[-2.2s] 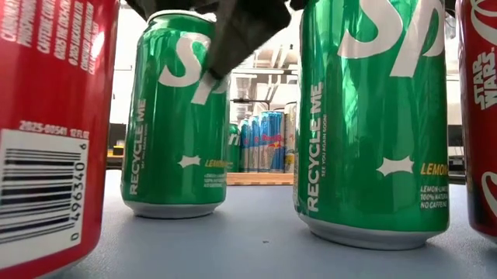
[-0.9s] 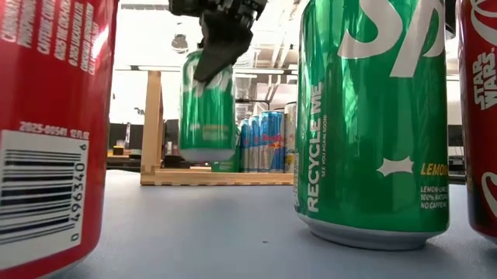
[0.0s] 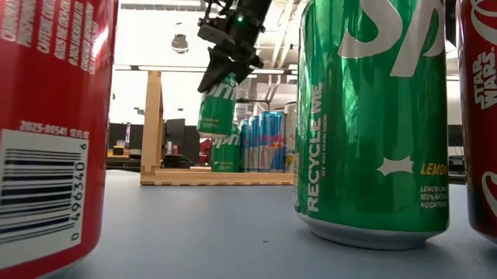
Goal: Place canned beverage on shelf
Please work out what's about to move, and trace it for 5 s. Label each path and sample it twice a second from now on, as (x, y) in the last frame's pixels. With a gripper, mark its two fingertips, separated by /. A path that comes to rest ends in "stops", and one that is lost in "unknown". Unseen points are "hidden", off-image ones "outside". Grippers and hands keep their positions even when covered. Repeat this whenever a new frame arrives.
green Sprite can: (218, 105) (227, 127) (234, 142) (232, 145) stops
robot's right gripper: (215, 91)/(225, 93) (227, 115)/(236, 114) (232, 127)/(241, 125) (230, 133)/(240, 132) (225, 130)/(237, 130) (224, 125)/(235, 124) (224, 97)/(235, 98) (220, 106)/(220, 106) (234, 130)/(234, 130) (232, 124)/(232, 124) (280, 4)/(278, 15)

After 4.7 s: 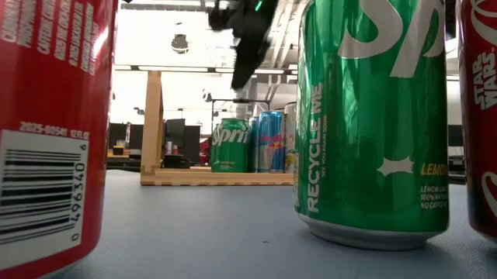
green Sprite can: (373, 115) (373, 115) (373, 115) (372, 115) (370, 115) (368, 115) (368, 115) (367, 114) (363, 113) (320, 91) (274, 84)
robot's left gripper: (135, 1)/outside outside outside (147, 10)/outside (149, 14)/(150, 3) stops
robot's right gripper: (240, 90)/(240, 90) outside outside outside/(302, 12) outside/(299, 26) outside/(299, 15) outside (363, 19)/(269, 43) (368, 59)/(293, 72) (319, 59)/(285, 68) (269, 56)/(254, 60)

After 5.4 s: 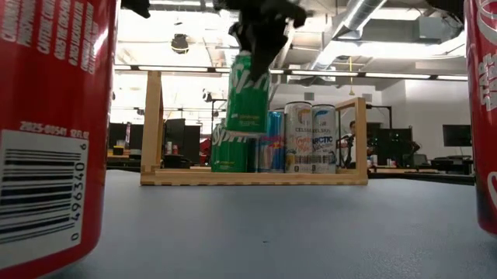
green Sprite can: (248, 95) (242, 109) (251, 136) (245, 137) (243, 137) (242, 142) stops
robot's left gripper: (152, 16)/(151, 8) (153, 18)/(152, 10) (154, 20)/(155, 13) (154, 21)/(155, 14) (154, 21)/(155, 14) (154, 21)/(155, 14) (154, 21)/(155, 14) (146, 26)/(147, 20) stops
robot's right gripper: (251, 78)/(245, 78) (245, 93)/(240, 91) (251, 119)/(245, 117) (245, 119)/(239, 117) (245, 120)/(236, 116) (243, 118)/(236, 116) (243, 103)/(236, 100) (251, 65)/(243, 69) (252, 123)/(252, 123) (247, 132)/(247, 132) (247, 133)/(247, 133)

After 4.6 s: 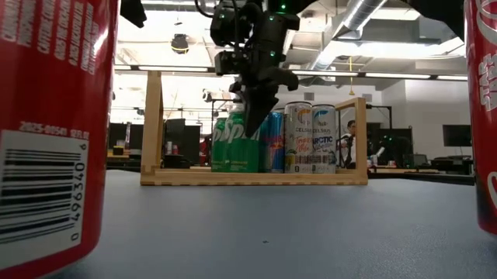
robot's left gripper: (146, 27)/(148, 21) (147, 27)/(149, 22) (149, 26)/(150, 21) (149, 27)/(151, 22) (149, 27)/(152, 22) (172, 39)/(174, 35) (216, 94)/(216, 94) (219, 112)/(219, 112) (196, 130)/(196, 130) (214, 139)/(214, 139) (202, 140)/(202, 140)
robot's right gripper: (248, 133)/(248, 133) (250, 129)/(250, 129) (212, 66)/(212, 66) (207, 109)/(207, 109) (216, 114)/(216, 114) (234, 42)/(234, 42) outside outside stops

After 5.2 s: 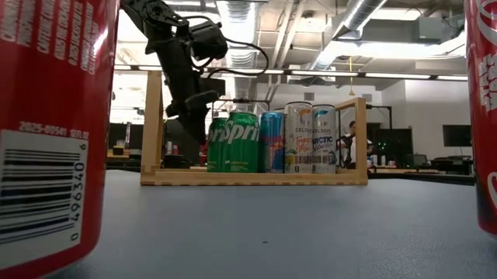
robot's left gripper: (206, 143)/(206, 143) (212, 149)/(212, 149) (204, 112)/(204, 112) (195, 29)/(195, 29) (181, 14)/(180, 7) (171, 25)/(168, 15) (169, 26)/(167, 17) (168, 28)/(165, 18) (165, 30)/(163, 21) (162, 33)/(159, 24) (161, 35)/(158, 26)
robot's right gripper: outside outside outside outside outside outside outside/(475, 46) outside outside outside outside

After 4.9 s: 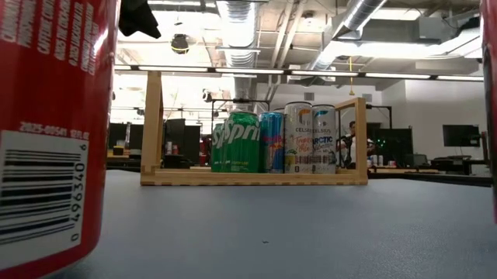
red Coca-Cola can: (494, 108) (484, 105) (462, 113) (439, 147) (417, 164) (402, 164) (394, 164) (332, 153) (234, 112) (211, 83) (204, 91)
robot's left gripper: (161, 35)/(158, 26) (161, 35)/(158, 26) (161, 35)/(158, 26) (162, 33)/(160, 24) (164, 25)/(158, 13) (160, 37)/(153, 26) (160, 37)/(153, 26) (160, 37)/(154, 25) (162, 9)/outside stops
robot's right gripper: outside (495, 25)/(487, 40) (392, 60)/(392, 69) (352, 46)/(354, 51) outside (414, 2)/(339, 50) (432, 130)/(346, 142) (369, 179)/(343, 178) (227, 114)/(237, 115) (210, 80)/(225, 83) (193, 110)/(208, 114)

